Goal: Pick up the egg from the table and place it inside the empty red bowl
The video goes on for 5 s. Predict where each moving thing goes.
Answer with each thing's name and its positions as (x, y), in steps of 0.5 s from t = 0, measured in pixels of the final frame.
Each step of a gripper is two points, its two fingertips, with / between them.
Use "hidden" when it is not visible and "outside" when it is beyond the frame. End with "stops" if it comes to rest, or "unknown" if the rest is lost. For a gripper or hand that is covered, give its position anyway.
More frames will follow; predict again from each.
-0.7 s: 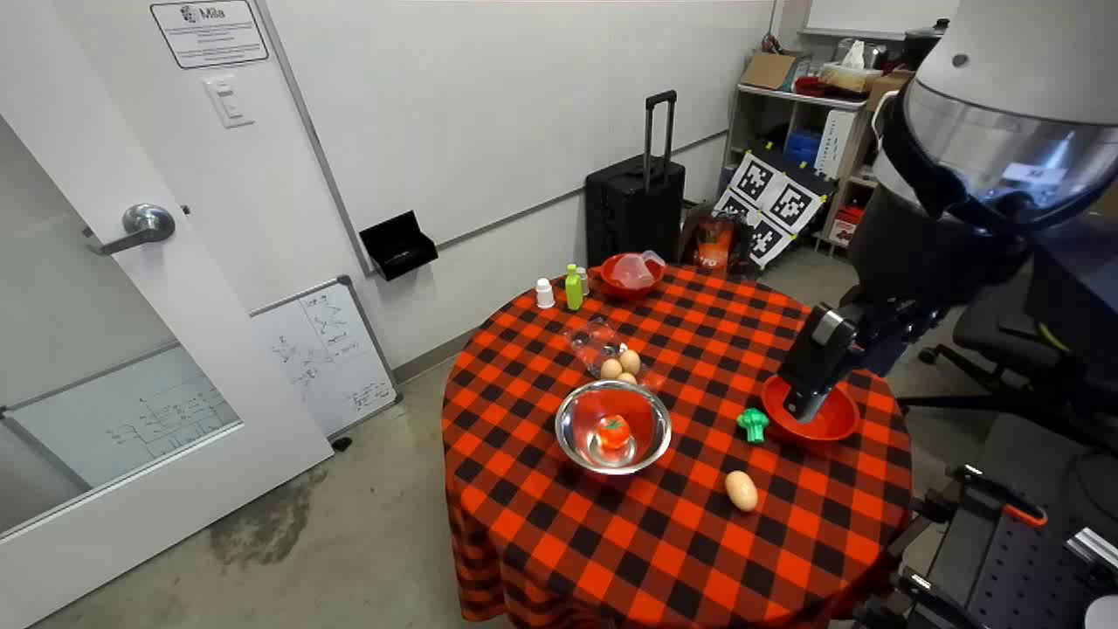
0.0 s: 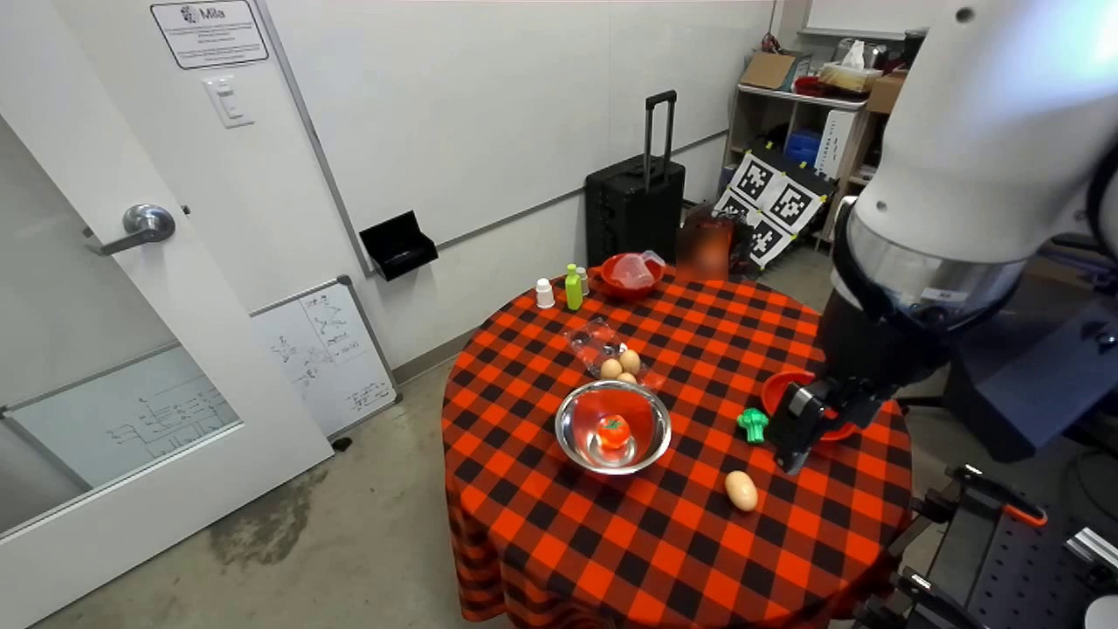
brown egg: (741, 491) (741, 491) (741, 491) (741, 491) (741, 491) (741, 491) (741, 491) (742, 488) (766, 450) (789, 412) (809, 387)
gripper: (849, 416)/(784, 457) (808, 455)/(752, 491) (793, 470)/(742, 498) (780, 485)/(727, 502) (766, 490)/(714, 501) (761, 486)/(711, 496) (756, 490)/(720, 497) (749, 491)/(724, 494) (764, 461)/(737, 461) (798, 419)/(771, 416) (821, 389)/(795, 385)

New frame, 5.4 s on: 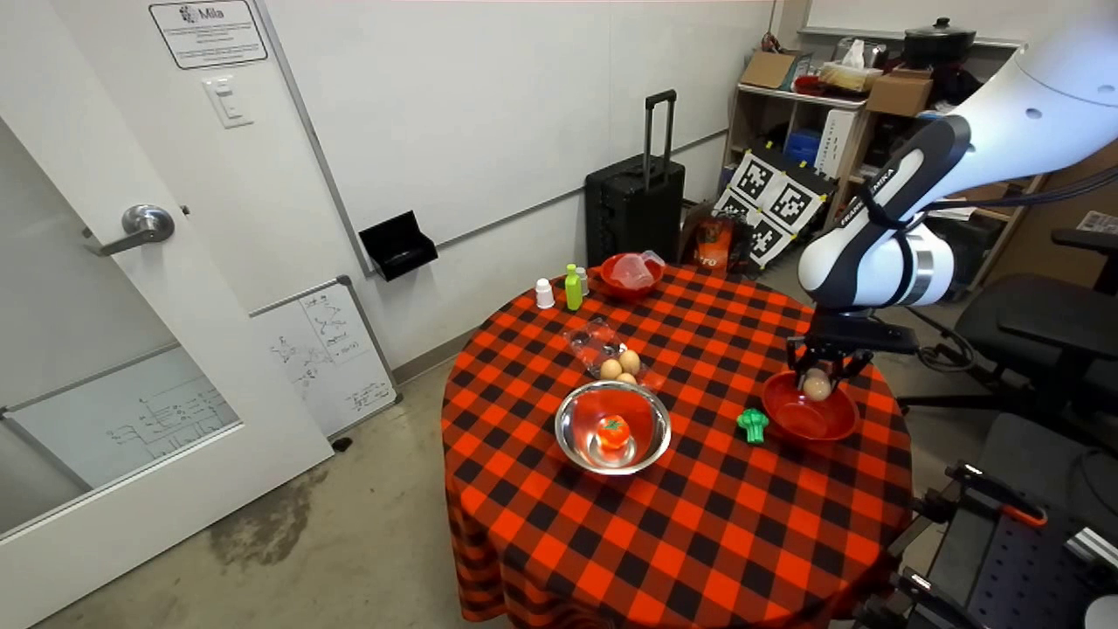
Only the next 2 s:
brown egg: (816, 384) (808, 396) (802, 406) (796, 412) (787, 410)
gripper: (825, 392)/(800, 389) (818, 406)/(794, 402) (811, 415)/(787, 411) (818, 417)/(779, 410) (823, 405)/(774, 395)

